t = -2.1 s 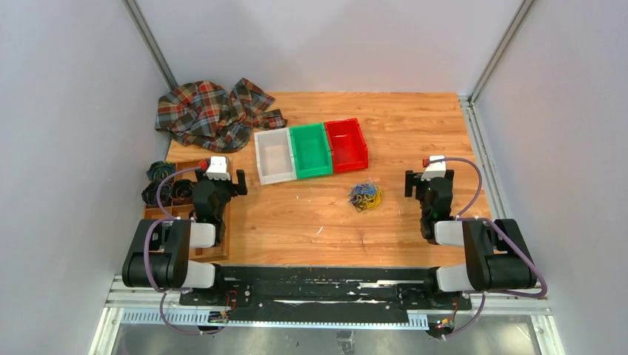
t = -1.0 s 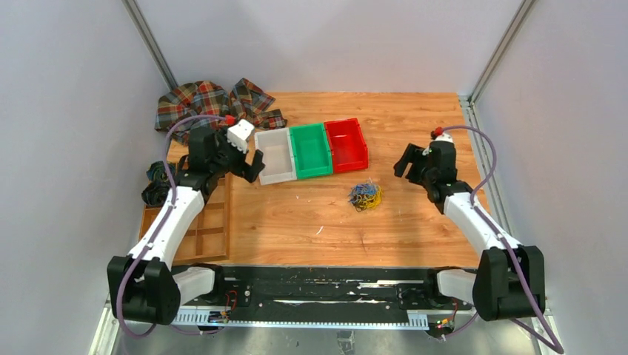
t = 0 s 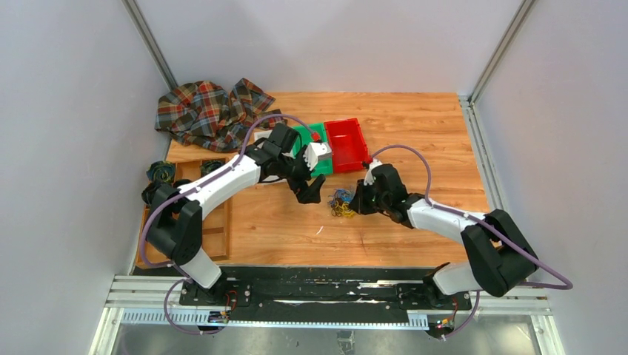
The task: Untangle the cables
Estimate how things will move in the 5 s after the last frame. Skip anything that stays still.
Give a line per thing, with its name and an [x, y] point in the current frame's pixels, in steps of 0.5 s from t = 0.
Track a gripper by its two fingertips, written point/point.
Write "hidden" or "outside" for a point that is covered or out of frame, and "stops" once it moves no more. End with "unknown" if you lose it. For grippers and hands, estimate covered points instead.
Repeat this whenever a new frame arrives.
tangled cable bundle: [342, 204] [336, 208] [335, 209] [335, 210] [336, 210] [336, 210] [336, 208] [335, 207] [335, 209] [335, 210] [323, 210]
blue cable: [342, 198] [336, 202] [335, 204] [335, 204] [337, 204] [336, 204] [334, 201] [333, 199] [331, 198] [330, 197] [321, 188]
blue cable: [343, 197] [337, 201] [337, 203] [337, 204] [338, 204] [338, 204] [335, 201] [334, 201] [333, 203] [332, 205] [322, 208]
robot's left gripper: [311, 180]/[321, 201] [320, 186]/[326, 203] [328, 192]/[330, 203] [332, 195]/[333, 199] [330, 198]/[328, 213] [333, 196]/[333, 199] [330, 192]/[330, 192] [325, 189]/[325, 189] [326, 183]/[326, 183] [327, 175]/[327, 175] [320, 130]/[320, 130]
robot's right gripper: [349, 206]/[350, 206] [339, 208]/[340, 208] [339, 209]/[340, 209] [342, 212]/[343, 212] [343, 211]/[343, 211] [345, 209]/[345, 209] [345, 208]/[347, 208] [347, 188]/[360, 184] [328, 186]/[341, 179] [320, 183]/[333, 178] [325, 193]/[337, 189]

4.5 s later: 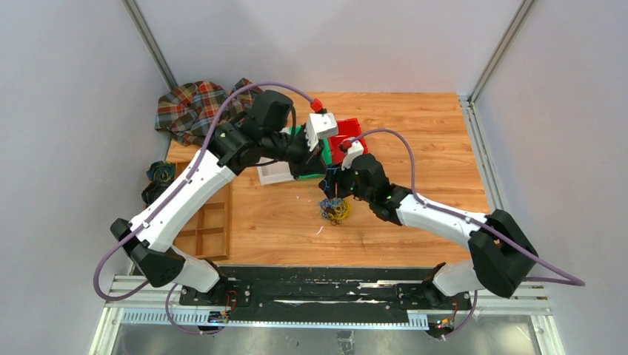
tangled cable bundle: [335, 210] [322, 210] [312, 207] [315, 208] [318, 211] [320, 211] stops
blue cable: [330, 197] [320, 187] [312, 176] [305, 159] [296, 140] [293, 131] [291, 124] [290, 121] [290, 122] [274, 130] [277, 133]
blue cable: [332, 205] [321, 208] [312, 207] [316, 204] [321, 203] [327, 202] [332, 200] stops
robot's left gripper: [327, 171]/[327, 171] [318, 126]/[318, 126] [312, 122]/[312, 122] [311, 118]/[311, 118] [287, 85]/[287, 85] [222, 16]/[222, 16] [252, 60]/[252, 60] [287, 85]/[287, 85] [279, 86]/[279, 86] [270, 92]/[270, 92] [271, 93]/[271, 93]
robot's right gripper: [320, 184]/[333, 179] [326, 195]/[339, 191] [323, 192]/[336, 183] [300, 179]/[310, 171] [312, 197]/[319, 192] [326, 207]/[333, 203] [324, 192]/[340, 185] [311, 162]/[328, 154] [337, 157]/[355, 153] [345, 162]/[362, 160] [345, 164]/[362, 162]

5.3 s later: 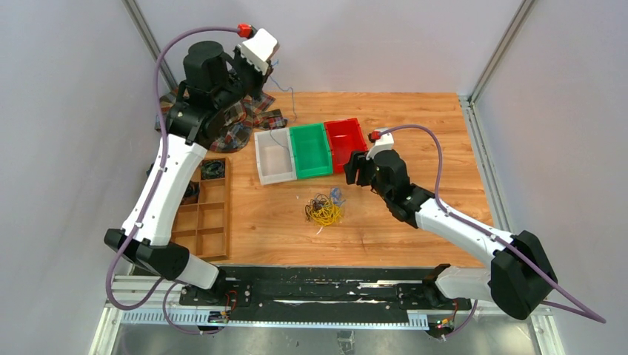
blue cable: [283, 115] [300, 114] [311, 122] [312, 140] [312, 151] [312, 154] [312, 155] [312, 155] hidden hidden hidden
robot's left gripper: [273, 68]/[273, 68] [294, 71]/[294, 71] [304, 84]/[304, 84] [311, 118]/[311, 118] [309, 140]/[309, 140] [310, 150]/[310, 150] [306, 131]/[316, 151] [314, 148]/[320, 167] [330, 180]/[332, 202] [334, 187]/[335, 191] [332, 180]/[332, 180]
robot's right gripper: [345, 165]/[363, 163] [348, 165]/[365, 163] [354, 163]/[371, 162] [359, 166]/[376, 165] [364, 166]/[380, 167] [365, 167]/[381, 168] [365, 167]/[381, 168] [361, 170]/[376, 170] [362, 179]/[375, 179] [363, 180]/[374, 180] [357, 180]/[370, 179]

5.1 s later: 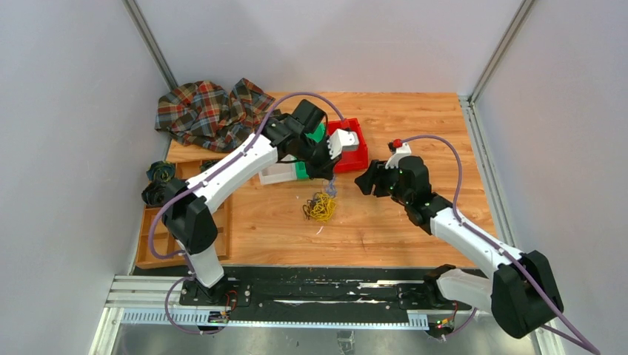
tangled cable bundle: [320, 206] [317, 207] [320, 204] [326, 200] [324, 207] [315, 208] [314, 208] [317, 205] [312, 200] [320, 212] [335, 219]
blue cable: [331, 190] [326, 187] [324, 184] [324, 183] [321, 185] [315, 185] [313, 186] [316, 184] [316, 180] [319, 182] [328, 178]
robot's left gripper: [333, 178]/[333, 178] [328, 166]/[328, 166] [321, 168]/[321, 168] [316, 167]/[316, 167] [314, 174]/[314, 174] [312, 174]/[312, 174] [312, 172]/[312, 172] [314, 174]/[314, 174] [320, 182]/[320, 182] [321, 165]/[321, 165] [319, 138]/[319, 138]
robot's right gripper: [356, 180]/[369, 179] [332, 173]/[346, 166] [325, 174]/[338, 165] [315, 172]/[329, 163] [315, 161]/[330, 155] [327, 172]/[346, 163] [311, 179]/[331, 166] [311, 172]/[330, 161] [310, 162]/[330, 152] [312, 166]/[326, 159] [312, 182]/[324, 177]

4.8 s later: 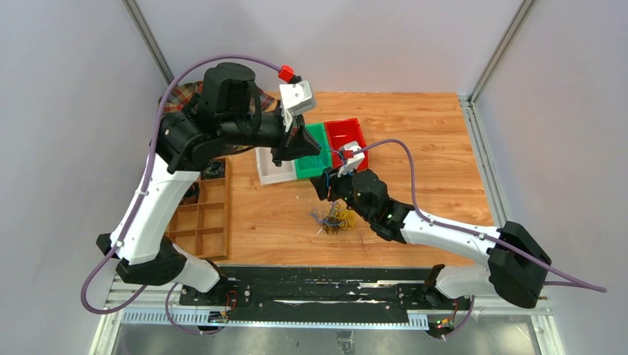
tangled cable bundle: [335, 218] [335, 222] [336, 227] [329, 222] [318, 213] [319, 214] [322, 213] [325, 213] stops
blue cable: [329, 181] [325, 170] [322, 159] [319, 151] [316, 148] [309, 139] [278, 103] [232, 69] [289, 98] [315, 121] [316, 131]
robot's left gripper: [321, 151]/[321, 151] [309, 109]/[309, 109] [308, 103]/[308, 103] [314, 111]/[314, 111] [311, 109]/[311, 109] [302, 98]/[302, 98] [251, 42]/[251, 42] outside [276, 57]/[276, 57] [310, 76]/[310, 76] [309, 93]/[309, 93]
robot's right gripper: [311, 178]/[323, 172] [319, 190]/[339, 182] [333, 180]/[355, 170] [341, 169]/[363, 162] [312, 180]/[329, 164] [301, 181]/[308, 175] [314, 196]/[319, 193] [322, 207]/[332, 203] [319, 175]/[336, 168] [323, 159]/[340, 155] [331, 168]/[347, 165]

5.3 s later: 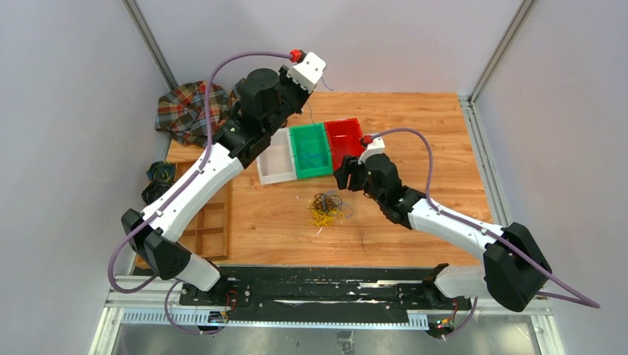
blue cable: [314, 131] [315, 133] [312, 142] [312, 151] [313, 155] [313, 155] [313, 155] hidden hidden hidden hidden
robot's left gripper: [307, 78]/[307, 78] [305, 79]/[305, 79] [305, 95]/[305, 95] [306, 125]/[306, 125] [314, 141]/[314, 141] [313, 138]/[322, 153] [313, 134]/[324, 158] [322, 182]/[333, 197] [325, 191]/[330, 196] [330, 196]/[330, 196] [327, 179]/[327, 179]
robot's right gripper: [335, 171]/[351, 169] [338, 173]/[354, 171] [344, 173]/[359, 171] [356, 166]/[371, 167] [358, 169]/[373, 170] [358, 172]/[373, 173] [350, 188]/[363, 187] [355, 192]/[367, 191] [356, 191]/[368, 190] [357, 191]/[368, 191] [347, 181]/[363, 175]

